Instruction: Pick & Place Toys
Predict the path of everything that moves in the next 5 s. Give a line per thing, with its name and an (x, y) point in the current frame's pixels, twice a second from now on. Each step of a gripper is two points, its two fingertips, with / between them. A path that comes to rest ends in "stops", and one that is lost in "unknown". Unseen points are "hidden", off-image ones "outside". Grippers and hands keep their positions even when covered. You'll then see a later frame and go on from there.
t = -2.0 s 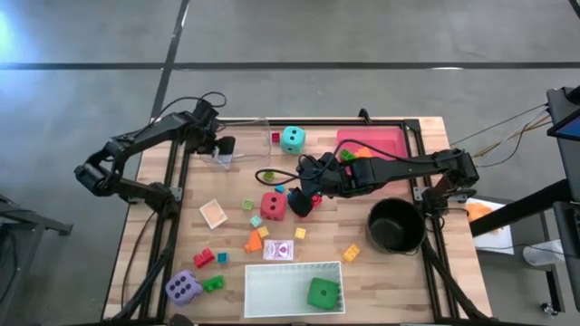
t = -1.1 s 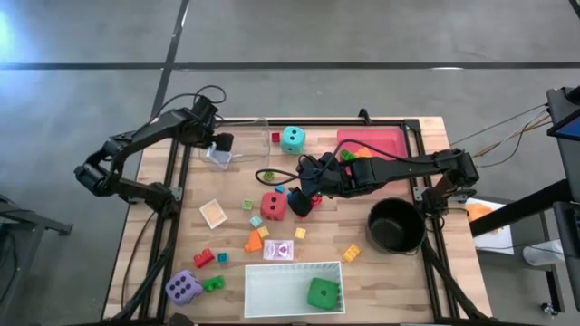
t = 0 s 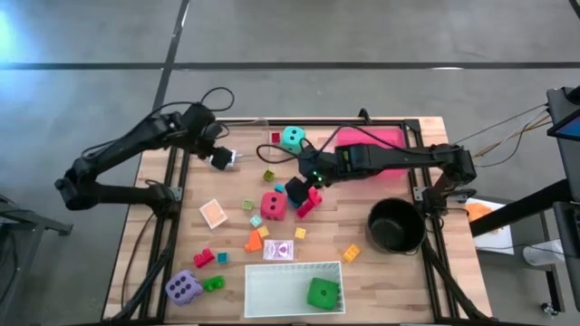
robot's left gripper: (221, 154)/(231, 161) (222, 168)/(228, 177) (223, 172)/(229, 181) (223, 172)/(229, 181) (223, 172)/(229, 181) (232, 168)/(236, 177) stops
robot's right gripper: (289, 187)/(302, 176) (303, 190)/(318, 181) (308, 200)/(321, 190) (309, 205)/(316, 199) (308, 200)/(314, 196) (308, 181)/(308, 181) (306, 185)/(312, 180) (304, 201)/(312, 188) (304, 203)/(309, 188) (301, 207)/(306, 192) (302, 206)/(305, 195)

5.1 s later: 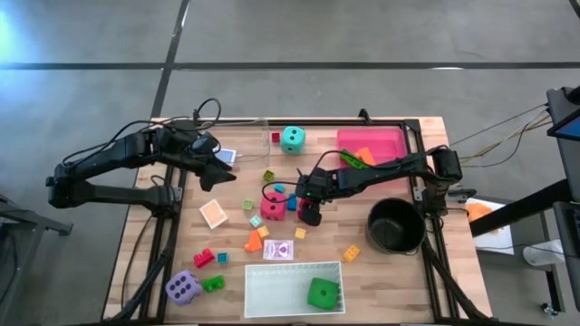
small red toy brick: (305, 203) (304, 203) (306, 196) hidden hidden (382, 167) (380, 167) stops
robot's left gripper: (232, 170)/(236, 179) (232, 170)/(236, 179) (232, 170)/(236, 179) (231, 170)/(236, 179) (231, 170)/(236, 179) (231, 171)/(236, 179) (231, 171)/(235, 179) (231, 171)/(235, 179) (231, 171)/(235, 179) (230, 172)/(235, 179) (234, 183)/(243, 190)
robot's right gripper: (302, 205)/(305, 196) (303, 204)/(305, 197) (304, 198)/(306, 192) (337, 156)/(343, 153) (368, 152)/(374, 150) (377, 160)/(383, 157) (377, 168)/(383, 166) (377, 168)/(383, 167) (372, 168)/(387, 166) (369, 162)/(389, 161) (348, 160)/(366, 156)

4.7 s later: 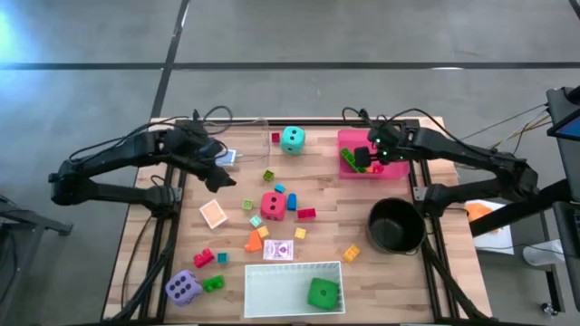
robot's left gripper: (229, 177)/(236, 184) (237, 185)/(246, 192) (252, 181)/(261, 186) (258, 188)/(270, 191) (262, 190)/(272, 196) (267, 190)/(273, 202) (267, 183)/(274, 194) (268, 189)/(273, 210) (271, 187)/(272, 210) (271, 178)/(276, 200) (273, 192)/(272, 215)
robot's right gripper: (358, 160)/(377, 157) (344, 162)/(362, 156) (332, 171)/(347, 161) (332, 172)/(347, 162) (331, 180)/(345, 167) stops

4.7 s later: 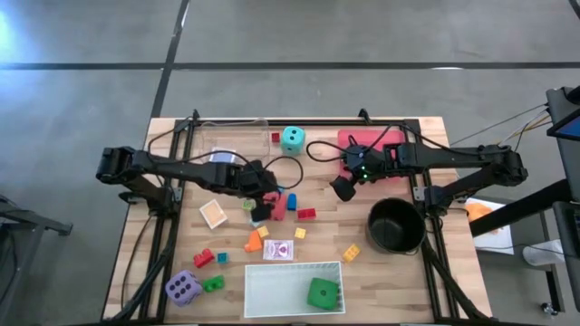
large red die: (273, 206) (273, 205) (274, 204) (275, 203) (273, 201) (272, 199) (270, 205) (268, 241) (279, 266) (293, 289) (298, 296)
robot's left gripper: (270, 183)/(274, 205) (274, 194)/(273, 217) (276, 196)/(273, 218) (276, 199)/(273, 212) (275, 199)/(274, 210) (275, 197)/(275, 206) (267, 195)/(268, 203) (262, 229)/(262, 237) (284, 275)/(283, 283) (300, 287)/(300, 295) (296, 283)/(296, 290)
robot's right gripper: (331, 185)/(343, 171) (330, 184)/(343, 171) (329, 185)/(342, 172) (329, 186)/(341, 172) (330, 186)/(342, 172) (330, 186)/(342, 172) (324, 182)/(338, 172) (321, 194)/(335, 186) (326, 213)/(339, 202) (337, 223)/(348, 210) (344, 236)/(352, 220)

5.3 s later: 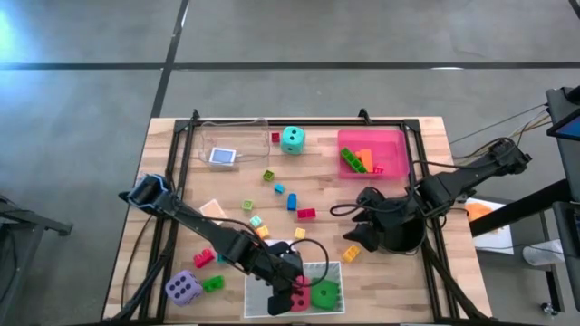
large red die: (297, 294) (296, 293) (296, 291) (296, 289) (297, 286) (298, 284) stops
robot's left gripper: (296, 284)/(297, 291) (297, 285)/(297, 291) (296, 282)/(296, 288) (297, 281)/(297, 286) (297, 277)/(297, 292) (299, 277)/(298, 292) (299, 281)/(299, 281) (274, 245)/(274, 245) (245, 223)/(245, 225) (238, 210)/(246, 226) (237, 209)/(244, 225)
robot's right gripper: (345, 238)/(353, 222) (345, 237)/(353, 221) (345, 238)/(352, 221) (345, 238)/(352, 221) (345, 238)/(352, 221) (345, 238)/(352, 221) (345, 238)/(352, 221) (338, 227)/(347, 211) (324, 230)/(332, 211) (316, 223)/(316, 200) (312, 222)/(308, 201)

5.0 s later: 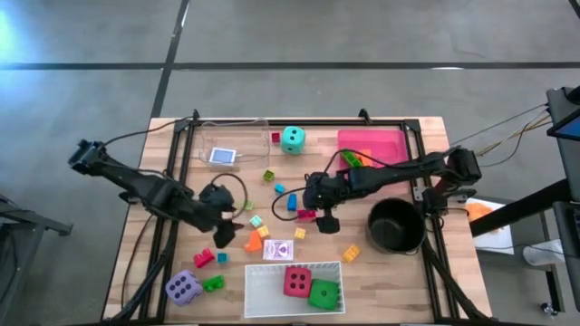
long red toy brick: (306, 214) (306, 214) (306, 214) hidden (309, 196) (343, 155) hidden (384, 159) (384, 161) stops
robot's left gripper: (237, 209)/(244, 225) (225, 208)/(232, 222) (225, 208)/(232, 222) (225, 208)/(232, 222) (225, 208)/(232, 222) (224, 211)/(235, 219) (226, 212)/(237, 219) (227, 209)/(239, 215) stops
robot's right gripper: (312, 222)/(308, 201) (309, 225)/(304, 205) (308, 225)/(303, 207) (307, 217)/(305, 210) (308, 208)/(307, 201) (337, 163)/(340, 158) (372, 154)/(378, 152) (379, 160)/(385, 157) (380, 165)/(386, 164) stops

